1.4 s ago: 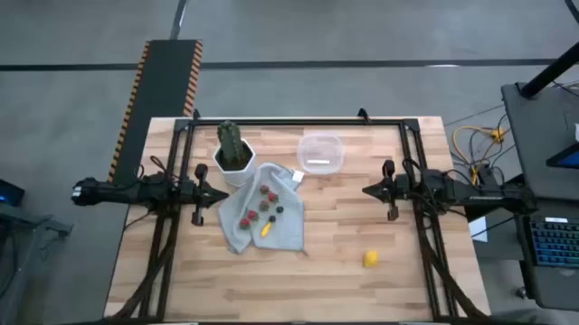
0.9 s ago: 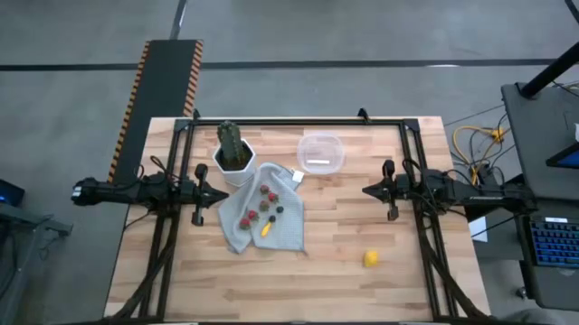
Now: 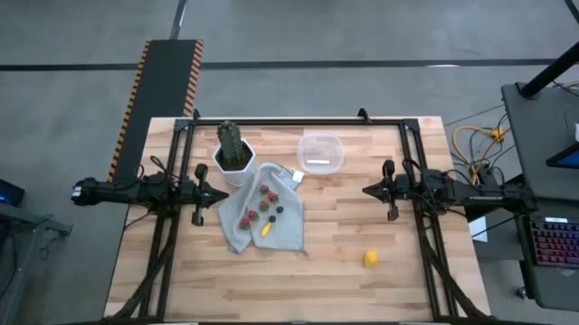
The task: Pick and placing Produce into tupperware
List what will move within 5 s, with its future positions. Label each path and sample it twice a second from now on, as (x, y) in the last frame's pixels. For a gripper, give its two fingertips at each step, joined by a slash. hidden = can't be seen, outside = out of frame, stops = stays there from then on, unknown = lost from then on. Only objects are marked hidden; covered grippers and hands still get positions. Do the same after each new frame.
robot's right gripper: (362, 190)/(362, 190) (362, 190)/(362, 190) (362, 190)/(362, 190) (362, 190)/(362, 190) (362, 190)/(362, 190) (362, 190)/(362, 190) (362, 190)/(362, 190) (363, 188)/(363, 188) (377, 202)/(373, 193) (386, 215)/(378, 200) (382, 230)/(375, 218)

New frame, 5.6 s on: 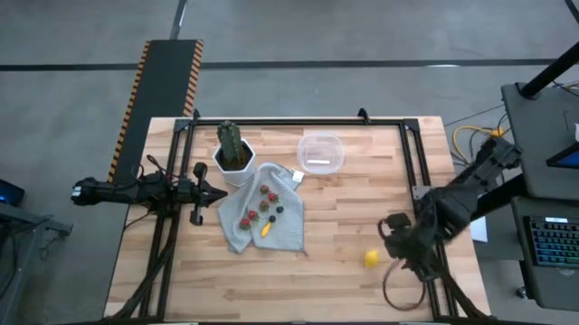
yellow lemon: (370, 258) (370, 258) (370, 258) (370, 258) (370, 258) (370, 258) (370, 258) (370, 258) (370, 258) (365, 251) (347, 220)
robot's right gripper: (401, 267)/(394, 252) (383, 260)/(381, 244) (382, 265)/(383, 246) (379, 267)/(371, 251) (378, 268)/(369, 254) (377, 265)/(369, 251) (376, 264)/(368, 251) (374, 265)/(367, 252) (374, 264)/(367, 252) (372, 262)/(367, 252) (345, 225)/(344, 215)

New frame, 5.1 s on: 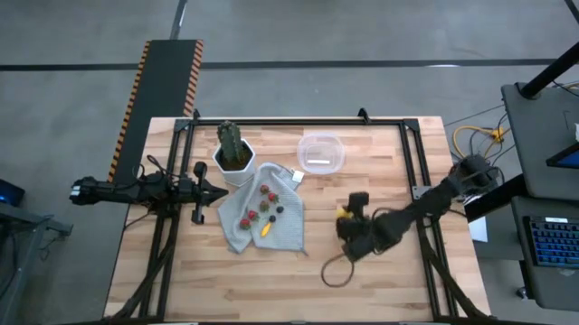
yellow lemon: (344, 214) (327, 162) (327, 144) (329, 133) (329, 131) (327, 133) (325, 135) (326, 138) stops
robot's right gripper: (341, 216)/(342, 206) (324, 166)/(329, 155) (324, 146)/(329, 135) (323, 139)/(328, 127) (330, 127)/(335, 116) (320, 134)/(324, 126) (320, 141)/(324, 133) (324, 146)/(328, 139) (325, 148)/(329, 141) (327, 150)/(331, 143) (328, 153)/(332, 144)

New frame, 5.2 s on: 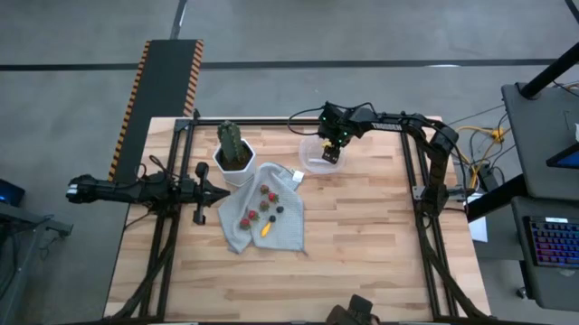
robot's right gripper: (327, 153)/(332, 143) (328, 152)/(333, 142) (328, 150)/(332, 139) (358, 170)/(356, 154) (354, 186)/(352, 171) (335, 195)/(333, 180) (311, 206)/(309, 193) (289, 223)/(285, 211) (282, 219)/(279, 208) (282, 213)/(278, 202) (280, 214)/(277, 202)

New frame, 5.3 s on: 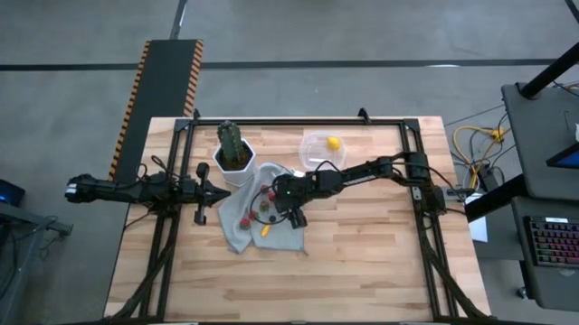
small yellow squash: (266, 229) (266, 229) (266, 229) (266, 229) (266, 229) (275, 232) (283, 233) stops
robot's right gripper: (281, 216)/(277, 204) (280, 216)/(277, 204) (281, 217)/(278, 206) (280, 216)/(278, 206) (279, 213)/(278, 208) (279, 212)/(278, 208) (278, 208)/(277, 205) (290, 169)/(289, 165) (313, 133)/(314, 130) (323, 144)/(324, 141) (331, 154)/(332, 151)

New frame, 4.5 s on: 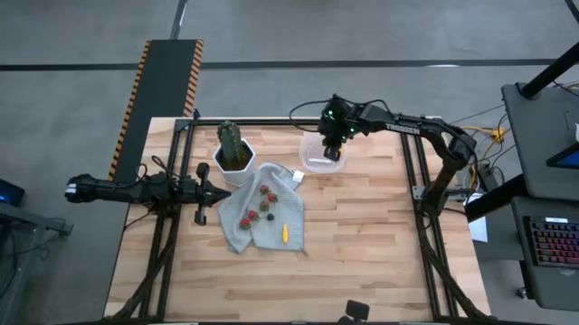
robot's right gripper: (324, 144)/(325, 141) (331, 154)/(332, 151) (331, 157)/(332, 154) (332, 159)/(333, 154) (330, 157)/(332, 152) (330, 156)/(331, 150) (321, 159)/(322, 153) (316, 196)/(313, 188) (303, 227)/(300, 221) (293, 236)/(288, 229) (289, 240)/(282, 232)

